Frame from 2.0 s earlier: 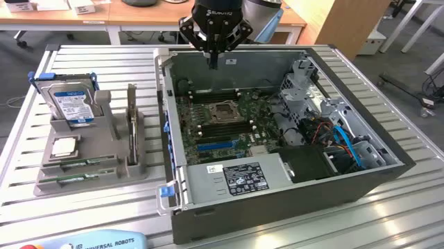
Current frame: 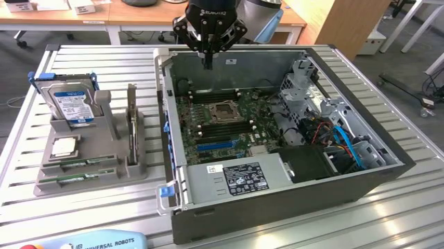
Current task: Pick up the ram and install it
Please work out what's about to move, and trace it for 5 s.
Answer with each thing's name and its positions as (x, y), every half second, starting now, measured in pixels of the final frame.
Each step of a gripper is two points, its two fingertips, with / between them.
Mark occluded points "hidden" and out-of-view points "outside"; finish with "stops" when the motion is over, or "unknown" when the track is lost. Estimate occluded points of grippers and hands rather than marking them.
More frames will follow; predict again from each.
gripper: (207, 67)/(207, 67) (201, 67)/(201, 67) (196, 68)/(196, 68) (191, 68)/(191, 68) (185, 68)/(185, 68) (178, 69)/(178, 69) (171, 69)/(171, 69) (164, 69)/(164, 69) (157, 70)/(157, 70) (149, 70)/(149, 70) (141, 71)/(141, 71)

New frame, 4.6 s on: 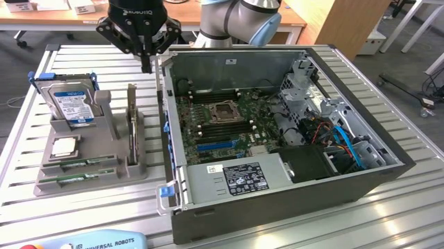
gripper: (148, 70)/(148, 70) (140, 71)/(140, 71) (132, 71)/(132, 71) (125, 72)/(125, 72) (118, 72)/(118, 72) (112, 73)/(112, 73) (106, 73)/(106, 73) (100, 74)/(100, 74) (94, 74)/(94, 74) (88, 75)/(88, 75) (83, 76)/(83, 76)

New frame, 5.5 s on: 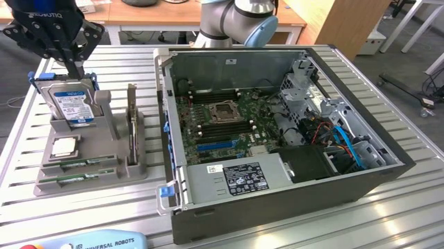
gripper: (78, 76)/(78, 76) (72, 77)/(72, 77) (66, 78)/(66, 78) (61, 78)/(61, 78) (61, 78)/(60, 78) (61, 78)/(60, 78) (60, 78)/(60, 78) (60, 78)/(60, 78) (60, 79)/(60, 79) stops

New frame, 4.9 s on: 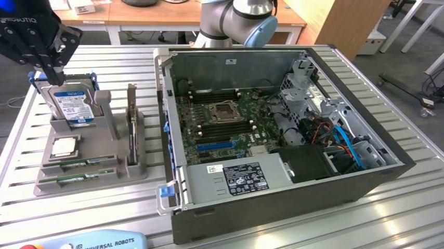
gripper: (59, 82)/(59, 82) (59, 84)/(59, 84) (58, 86)/(58, 86) (57, 89)/(56, 89) (56, 90)/(56, 90) (58, 90)/(58, 90) (62, 89)/(62, 89) stops

